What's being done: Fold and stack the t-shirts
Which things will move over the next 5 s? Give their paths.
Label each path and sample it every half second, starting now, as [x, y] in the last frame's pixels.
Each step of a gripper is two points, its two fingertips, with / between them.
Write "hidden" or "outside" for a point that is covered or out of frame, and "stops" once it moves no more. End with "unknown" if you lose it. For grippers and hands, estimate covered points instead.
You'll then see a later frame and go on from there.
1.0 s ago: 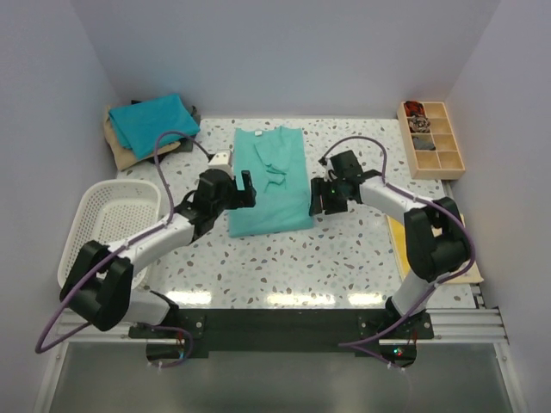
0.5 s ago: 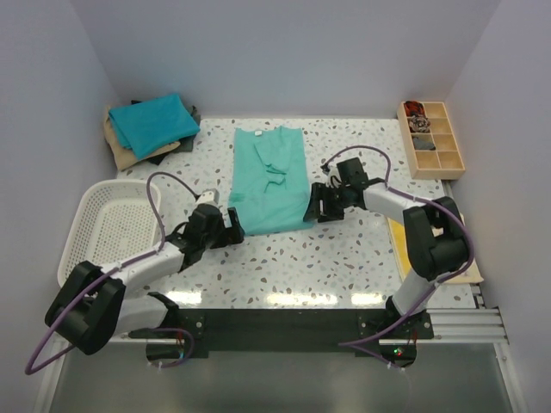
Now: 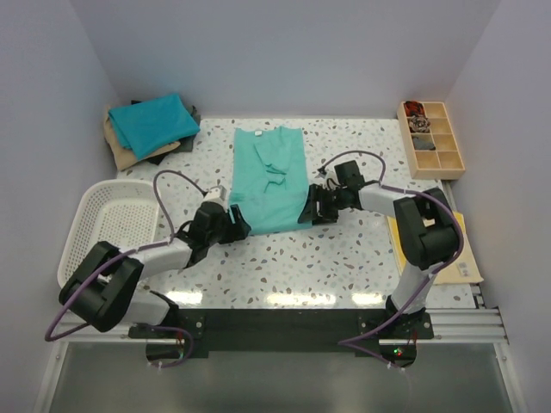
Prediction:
mint green t-shirt: [270, 182] [270, 183] [279, 207] [284, 207] [283, 195] [287, 176] [289, 171] [289, 171] [289, 167] [287, 160] [287, 158]
robot's left gripper: [233, 230]/[250, 227] [245, 231]/[245, 231] [251, 260]/[252, 260] [254, 239]/[254, 239] [252, 196]/[253, 196] [261, 157]/[261, 157] [230, 151]/[254, 147] [257, 149]/[277, 148] [271, 156]/[288, 155] [260, 148]/[279, 147] [246, 146]/[266, 143]
robot's right gripper: [298, 221]/[309, 224] [300, 227]/[300, 227] [310, 258]/[310, 258] [311, 238]/[312, 238] [310, 199]/[310, 199] [307, 159]/[309, 160] [316, 147]/[331, 148] [304, 147]/[317, 147] [294, 161]/[306, 162] [297, 147]/[311, 149] [309, 143]/[323, 145]

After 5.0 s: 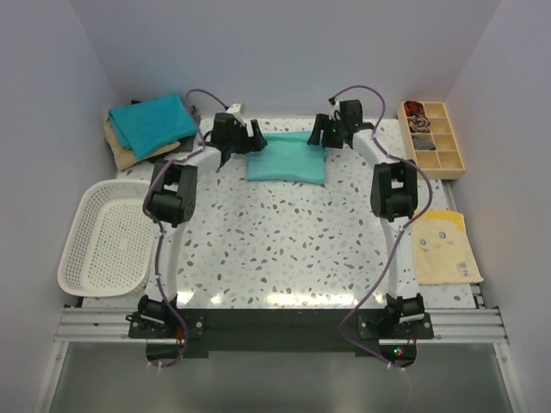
mint green t-shirt: [287, 157] [288, 159] [288, 159] [288, 163] [291, 186] [291, 205] [294, 206] [307, 205] [298, 188] [245, 146] [186, 119]
robot's left gripper: [246, 146]/[266, 144] [237, 154]/[258, 152] [246, 158]/[264, 157] [254, 161]/[266, 161] [256, 197]/[266, 197] [238, 205]/[260, 205] [257, 200]/[274, 202] [279, 204]/[279, 204] [274, 177]/[274, 177] [226, 113]/[226, 113] [151, 102]/[151, 102]
robot's right gripper: [309, 144]/[323, 145] [313, 140]/[329, 141] [314, 153]/[330, 155] [311, 157]/[322, 159] [315, 189]/[321, 190] [325, 187]/[340, 189] [326, 192]/[341, 194] [328, 196]/[343, 198] [329, 195]/[345, 197] [328, 195]/[343, 197] [325, 196]/[339, 198]

